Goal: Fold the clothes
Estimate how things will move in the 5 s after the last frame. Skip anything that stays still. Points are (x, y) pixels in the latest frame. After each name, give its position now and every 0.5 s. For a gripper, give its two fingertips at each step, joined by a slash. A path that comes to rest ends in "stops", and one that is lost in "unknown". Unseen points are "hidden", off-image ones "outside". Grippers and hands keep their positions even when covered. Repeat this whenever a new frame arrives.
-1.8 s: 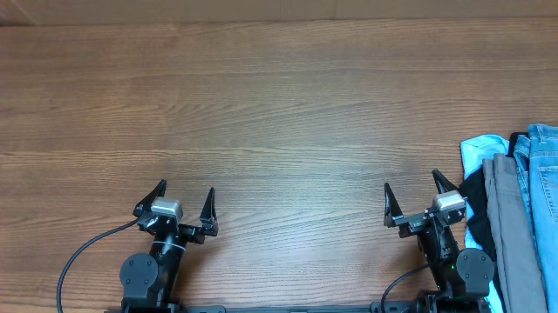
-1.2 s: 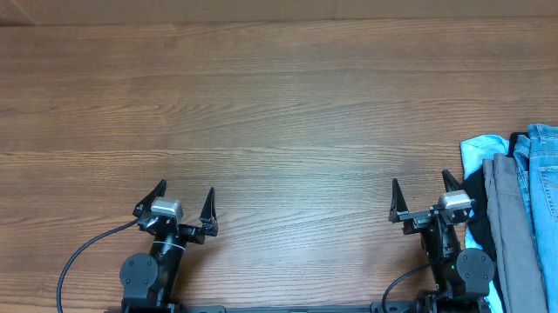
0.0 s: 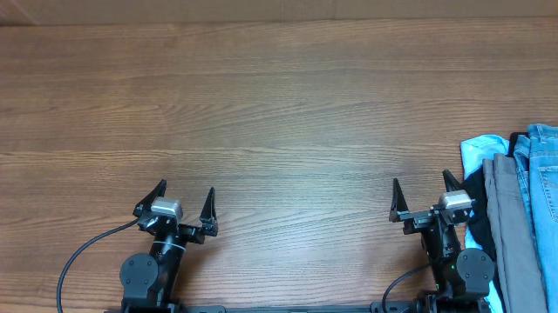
robot's left gripper: (165, 181)/(211, 188) (165, 181)/(210, 188) (165, 181)/(211, 188) (165, 181)/(211, 188) (165, 181)/(211, 188) (165, 181)/(210, 188) (186, 178)/(229, 197) (148, 156)/(201, 160) (161, 139)/(210, 140) stops
robot's right gripper: (394, 180)/(442, 172) (394, 180)/(442, 172) (394, 180)/(442, 172) (394, 180)/(442, 172) (394, 180)/(442, 172) (394, 180)/(442, 172) (382, 188)/(425, 166) (403, 154)/(446, 158) (425, 118)/(464, 143) (525, 109)/(548, 144) (522, 136)/(546, 168)

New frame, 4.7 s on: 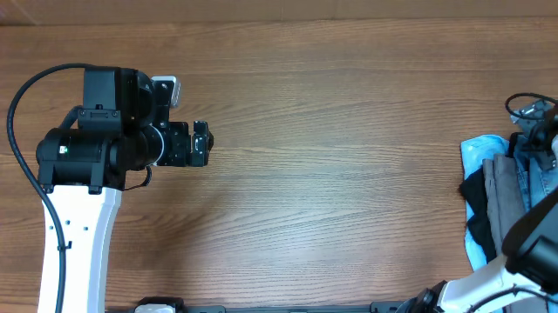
blue jeans: (543, 197) hidden hidden hidden hidden (333, 189) (333, 189) (327, 189) (242, 187) (208, 186) (208, 186)
robot's left gripper: (162, 139)/(211, 140) (163, 137)/(211, 138) (167, 139)/(214, 140) (166, 145)/(214, 145) (78, 92)/(149, 90) (22, 99)/(111, 94) (151, 118)/(171, 117) (185, 154)/(186, 154) (92, 168)/(93, 168) (59, 131)/(65, 125) outside/(21, 125)
robot's right gripper: (523, 122)/(546, 157) (521, 144)/(542, 170) outside outside outside (278, 25)/(331, 24) (482, 51)/(542, 63) (416, 64)/(473, 81) (381, 55)/(432, 76) (362, 67)/(409, 83) (399, 78)/(451, 100)

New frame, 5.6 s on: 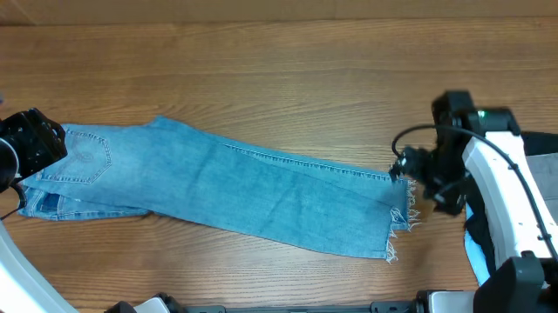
blue jeans: (208, 186) (208, 186) (208, 186) (195, 180) (238, 179) (263, 180) stops
robot's left gripper: (32, 147)/(63, 130) (31, 143)/(64, 125) (33, 142)/(66, 123) (32, 142)/(67, 122) (32, 141)/(67, 121) (73, 169)/(99, 150) (132, 230)/(156, 202) (150, 213)/(151, 211) (113, 178)/(123, 167) (122, 216)/(140, 196) (125, 192)/(128, 188)
robot's right gripper: (394, 185)/(433, 211) (376, 247)/(393, 264) (377, 252)/(377, 253) (399, 196)/(399, 196) (447, 120)/(447, 120) (454, 82)/(454, 82) (451, 79)/(451, 80) (452, 80)/(452, 80) (463, 83)/(463, 83) (463, 83)/(464, 83) (467, 87)/(467, 87)

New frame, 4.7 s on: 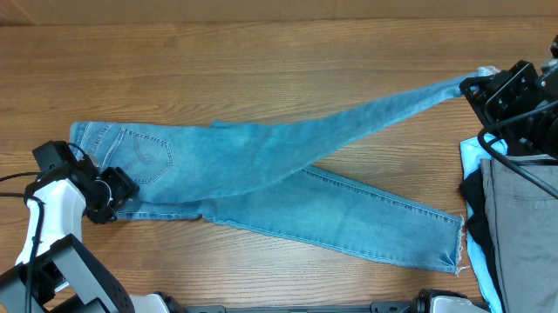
blue jeans: (262, 180) (266, 179) (252, 198) (240, 186) (235, 172) (238, 172) (242, 173) (253, 174) (253, 174) (226, 173) (226, 173)
robot's left gripper: (119, 205)/(137, 186) (130, 193)/(130, 192) (74, 169)/(74, 169) (74, 91)/(97, 75) (61, 106)/(101, 80) (93, 126)/(120, 109) (83, 124)/(121, 104) (108, 131)/(112, 130) (117, 149)/(117, 149) (36, 132)/(41, 129) outside/(4, 88)
robot's right gripper: (464, 86)/(464, 86) (472, 87)/(472, 87) (474, 125)/(474, 125) (419, 48)/(433, 72) (452, 84)/(467, 106) (412, 88)/(412, 88) (428, 112)/(428, 112) (455, 92)/(462, 101) (421, 59)/(433, 69) (393, 77)/(408, 85) (404, 75)/(429, 89)

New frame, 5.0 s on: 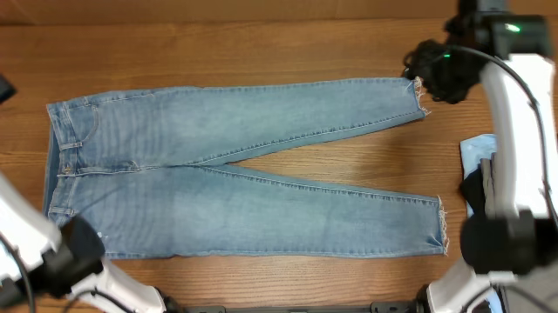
blue jeans: (226, 173) (226, 173) (226, 173) (226, 173) (226, 173) (226, 173) (226, 173) (226, 173) (231, 170) (237, 166) (244, 166)
robot's left gripper: outside/(4, 88) (24, 172)/(66, 143) (74, 230)/(112, 195) (87, 280)/(100, 245) (74, 274)/(83, 246) (78, 259)/(80, 254) (80, 256)/(80, 253) (80, 256)/(81, 253) (81, 255)/(82, 252) (87, 247)/(88, 244) (63, 226)/(63, 226)
robot's right gripper: (404, 75)/(429, 89) (434, 111)/(466, 130) (402, 165)/(437, 190) (440, 187)/(465, 224) (443, 189)/(466, 226) (443, 187)/(466, 225) (425, 226)/(435, 246) (413, 248)/(417, 260) (419, 253)/(419, 253) (445, 221)/(445, 221) (462, 199)/(462, 200)

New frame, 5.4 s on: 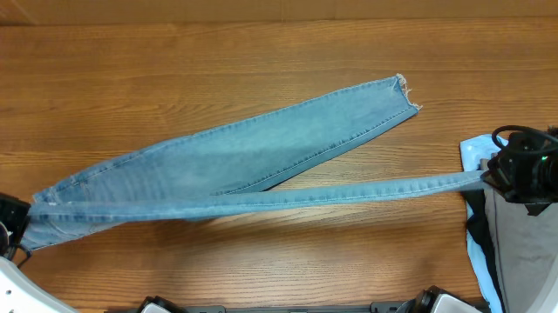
blue jeans: (253, 168) (225, 169) (223, 167) (220, 165) (241, 164) (269, 163) (268, 166) (260, 168) stops
robot's left gripper: (15, 213)/(15, 212) (49, 179)/(49, 179) (55, 181)/(59, 177) (34, 176)/(55, 156) (64, 179)/(86, 161) (95, 157)/(114, 146) (125, 194)/(126, 193) (55, 167)/(63, 160) (148, 158)/(149, 157) (172, 188)/(175, 186) (171, 187)/(176, 185)
robot's right gripper: (485, 176)/(485, 176) (437, 110)/(437, 110) (398, 87)/(404, 94) (407, 92)/(427, 109) (406, 104)/(413, 109) (474, 108)/(474, 108) (470, 112)/(470, 113) (460, 115)/(475, 131) (382, 124)/(387, 127) (270, 207)/(280, 207) (220, 232)/(244, 236)

